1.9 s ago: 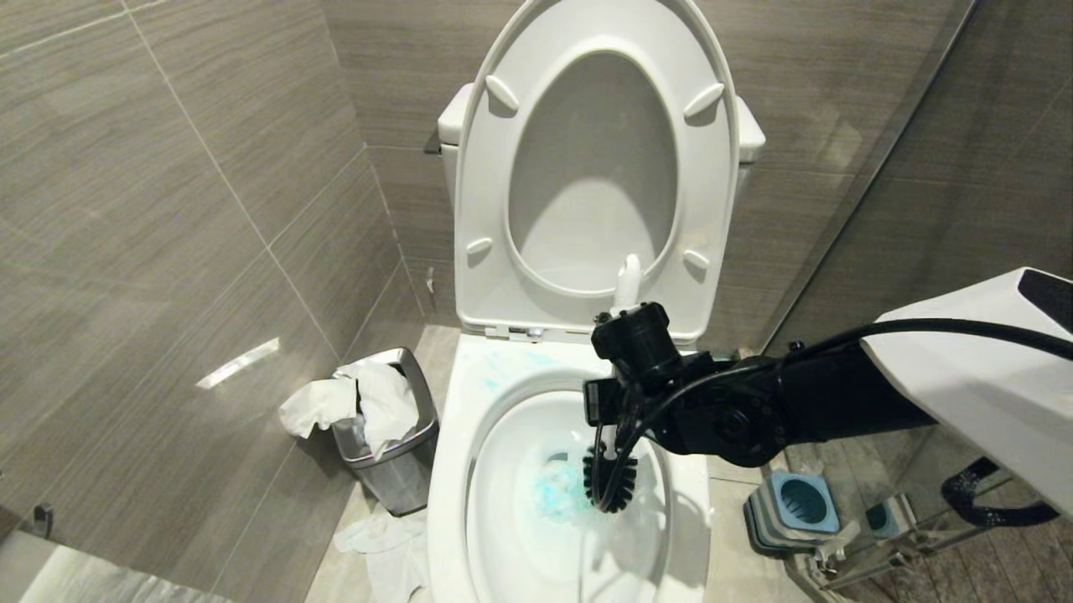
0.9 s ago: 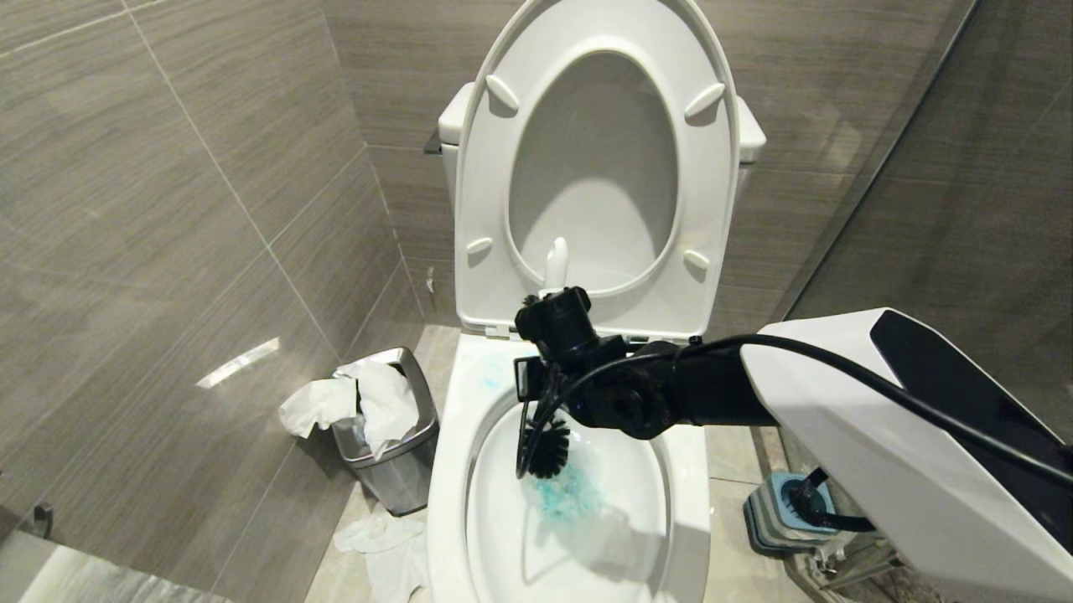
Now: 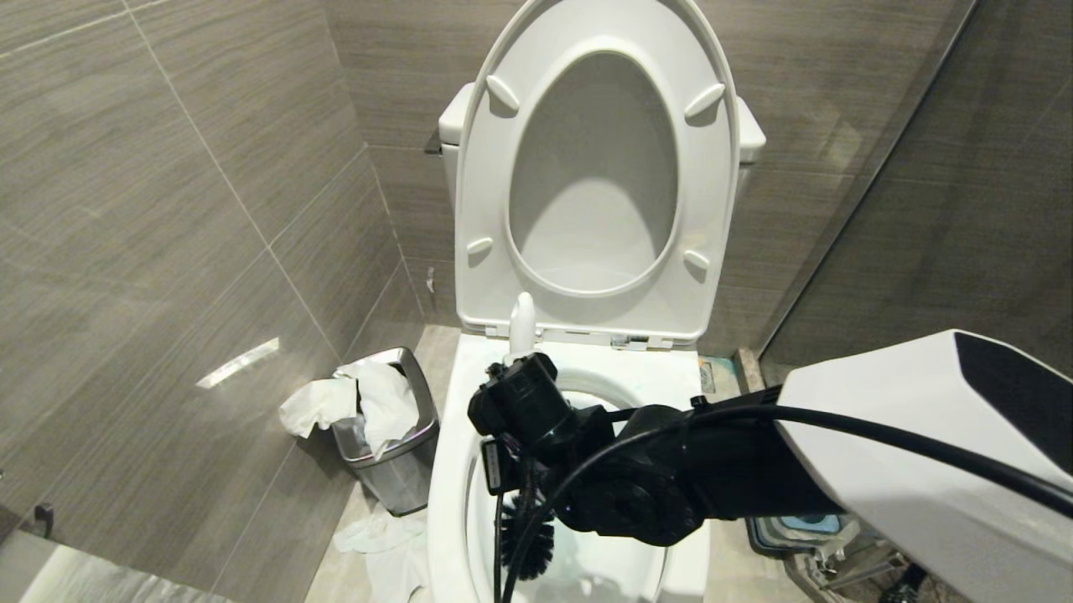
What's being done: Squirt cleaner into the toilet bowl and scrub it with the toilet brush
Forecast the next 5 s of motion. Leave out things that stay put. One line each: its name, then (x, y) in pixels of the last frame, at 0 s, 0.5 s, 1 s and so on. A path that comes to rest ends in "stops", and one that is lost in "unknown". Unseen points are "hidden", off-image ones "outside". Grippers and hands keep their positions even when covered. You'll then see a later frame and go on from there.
white toilet brush with black bristles: (523, 439) (542, 416) (561, 392) (575, 374) (567, 375) (557, 369) (545, 352) (546, 347) (576, 368) (590, 407) (555, 421)
robot's right gripper: (520, 429) (586, 414) (600, 375) (571, 374) (562, 364) (554, 368) (548, 350) (532, 338) (567, 344) (596, 402) (543, 426)

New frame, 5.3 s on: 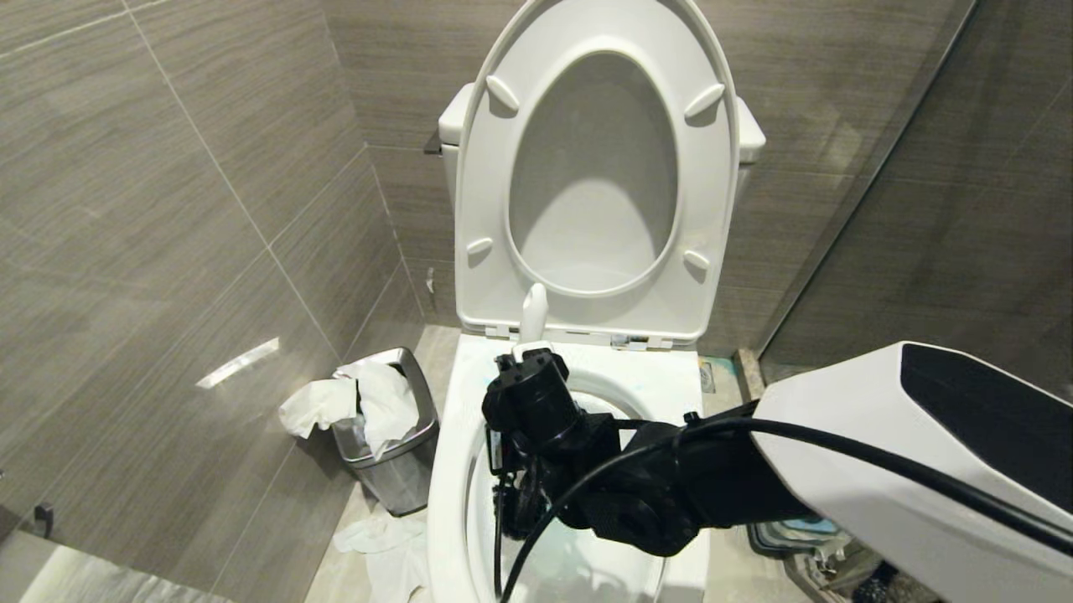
white toilet brush with black bristles: (528, 415) (555, 408) (582, 401) (599, 393) (575, 389) (558, 395) (556, 385) (559, 376) (556, 392) (562, 377) (580, 343)
robot's right gripper: (523, 407) (551, 368) (594, 385) (596, 387) (570, 379) (550, 390) (550, 371) (554, 366) (551, 395) (553, 364) (570, 344)

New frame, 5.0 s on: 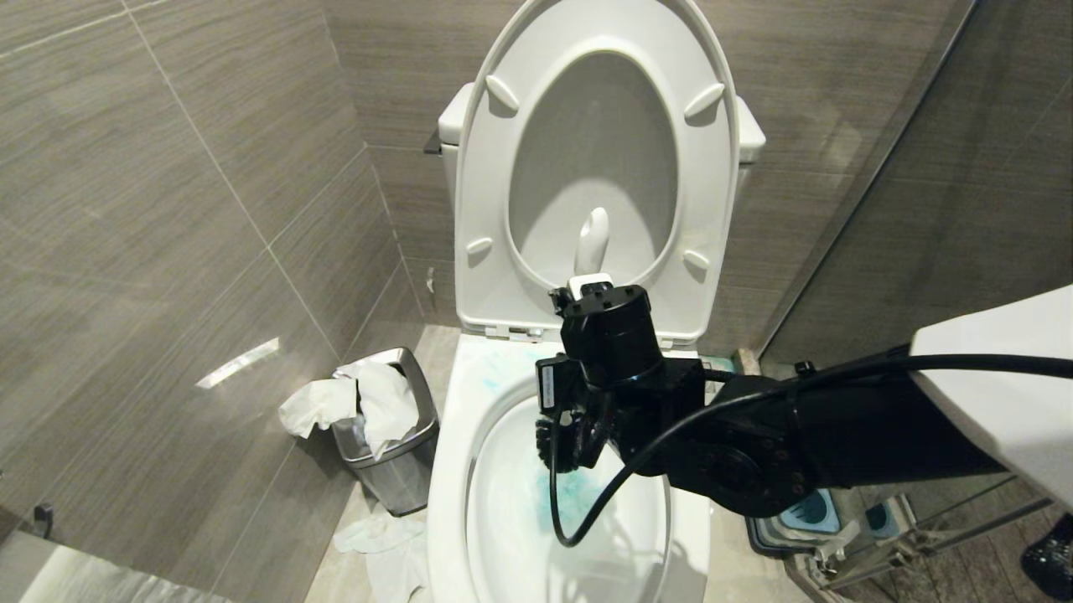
white toilet brush with black bristles: (580, 343) (595, 330) (648, 318) (757, 300) (889, 282) (916, 286) (885, 330) (866, 385) (854, 414) (844, 431) (836, 434)
robot's right gripper: (570, 344) (582, 335) (626, 327) (755, 318) (879, 297) (901, 293) (875, 330) (863, 381) (864, 412) (848, 420) (840, 423)

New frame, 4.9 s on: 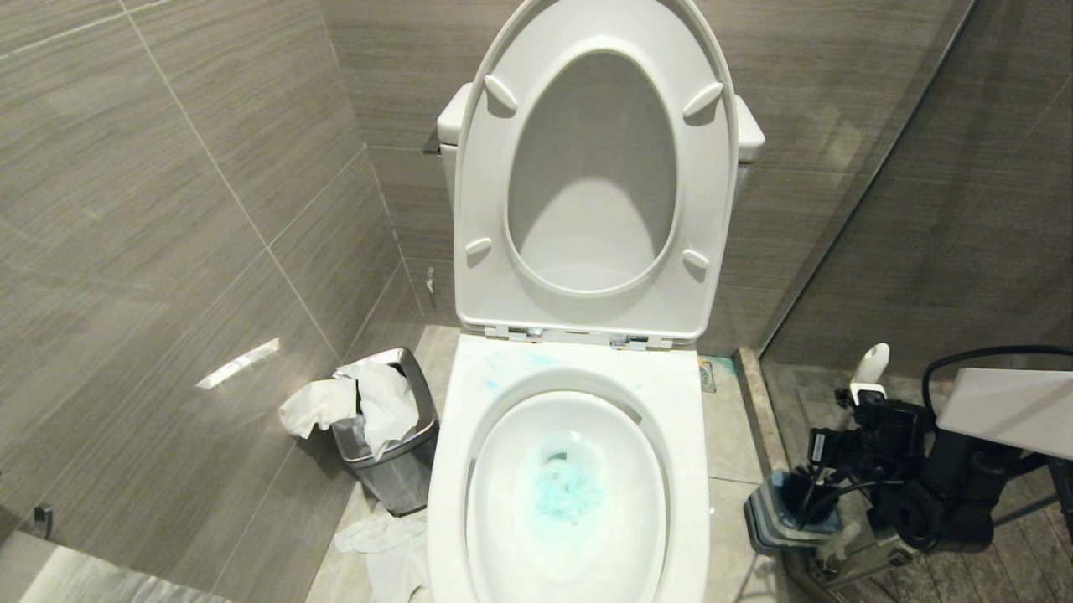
white toilet brush with black bristles: (837, 434) (835, 437) (837, 439) (837, 440) (834, 443) (834, 443) (834, 443) (835, 442) (848, 446) (860, 454) (867, 462)
robot's right gripper: (841, 422) (838, 427) (841, 430) (841, 432) (834, 436) (835, 440) (836, 441) (836, 440) (836, 437) (839, 435) (857, 465)

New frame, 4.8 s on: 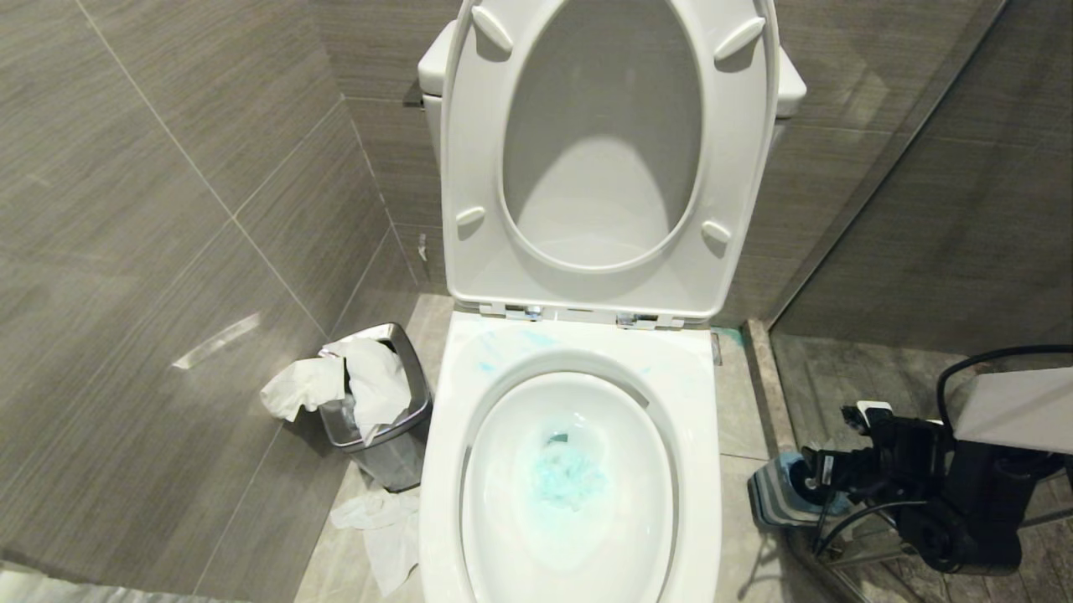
robot's right gripper: (844, 446) (885, 507) (928, 488) (963, 437) (989, 411) (1071, 313) outside stops

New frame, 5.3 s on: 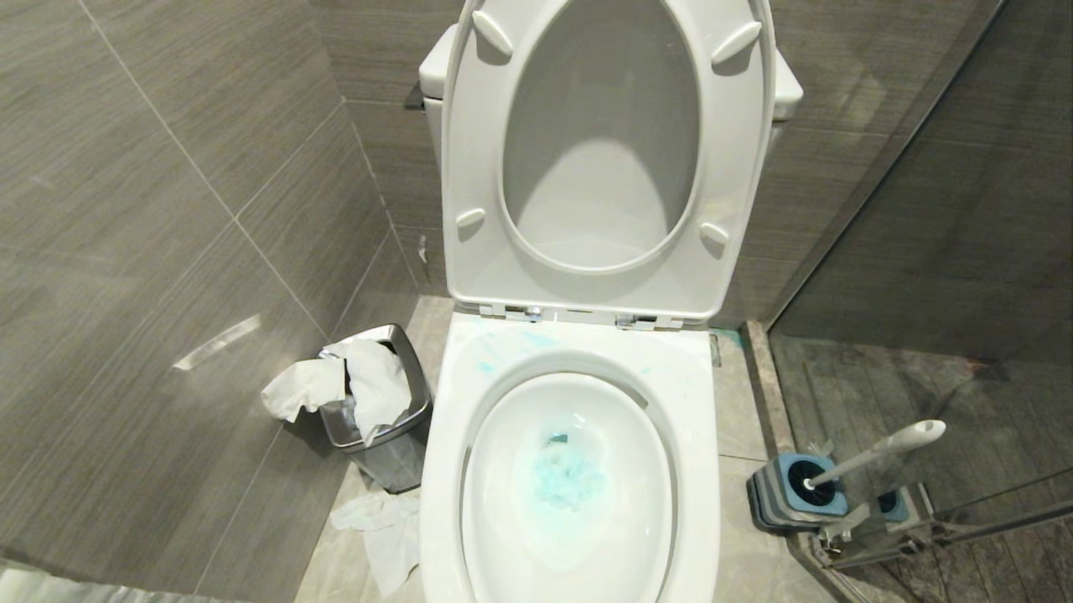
white toilet brush with black bristles: (867, 462) (867, 462) (867, 462) (867, 462) (867, 462) (867, 462) (879, 454) (893, 445) stops
crumpled white tissue: hidden hidden hidden (35, 147) hidden (199, 116) hidden hidden hidden hidden hidden
robot's left gripper: outside outside outside (50, 127) outside (204, 104) (197, 109) (233, 79) outside outside outside

